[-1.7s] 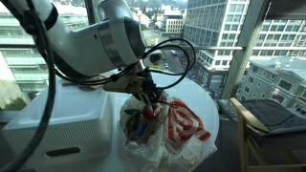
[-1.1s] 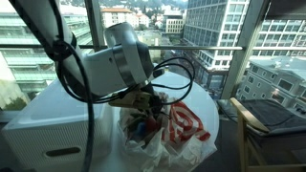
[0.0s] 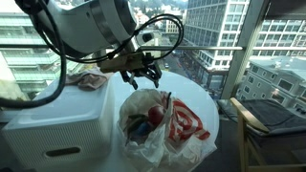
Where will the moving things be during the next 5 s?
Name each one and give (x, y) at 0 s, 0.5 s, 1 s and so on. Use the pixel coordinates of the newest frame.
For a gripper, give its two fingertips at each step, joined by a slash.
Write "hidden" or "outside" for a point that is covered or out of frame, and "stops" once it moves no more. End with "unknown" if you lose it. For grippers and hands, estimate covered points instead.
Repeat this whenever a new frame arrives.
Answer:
beige cloth: (88, 79) (88, 79) (88, 79) (88, 80) (91, 79) (96, 70) (92, 55) (82, 50) (76, 59) (80, 80) (79, 89)
gripper: (157, 87)/(137, 89) (128, 65)/(109, 67) (100, 73)/(81, 72) (102, 81)/(85, 80) (98, 80)/(91, 80) (101, 65)/(97, 64) (92, 45)/(87, 45) (80, 30)/(73, 31) (76, 39)/(70, 39) (87, 69)/(81, 69) (87, 78)/(74, 78)

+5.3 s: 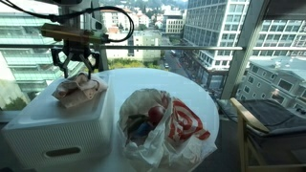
beige cloth: (79, 90) (79, 92) (81, 93) (85, 92) (93, 85) (112, 77) (128, 81) (134, 97) (140, 112) (147, 120) (151, 119)
gripper: (89, 78)/(69, 77) (91, 84)/(66, 84) (95, 93)/(74, 95) (89, 94)/(81, 95) (89, 90)/(88, 90) (109, 72)/(109, 72) (132, 72)/(132, 72) (133, 88)/(133, 88) (140, 110)/(140, 110) (151, 111)/(151, 111) (153, 115)/(152, 115)

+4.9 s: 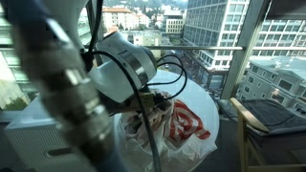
beige cloth: (151, 119) (153, 116) (153, 113) (151, 109) (147, 110) (144, 111) (146, 112) (147, 111) (148, 107) stops
white and red plastic bag: (165, 130) (167, 126) (167, 126) (167, 125) (167, 125) (167, 125) (168, 126) (168, 126) (167, 126) (166, 124) (165, 124)
gripper: (152, 115)/(152, 115) (160, 111)/(151, 112) (156, 104)/(139, 102) (150, 89)/(134, 88) (132, 90)/(117, 88) (136, 106)/(121, 102) (137, 111)/(124, 106) (136, 107)/(130, 105) (138, 99)/(137, 98) (139, 86)/(138, 86) (133, 75)/(132, 75)

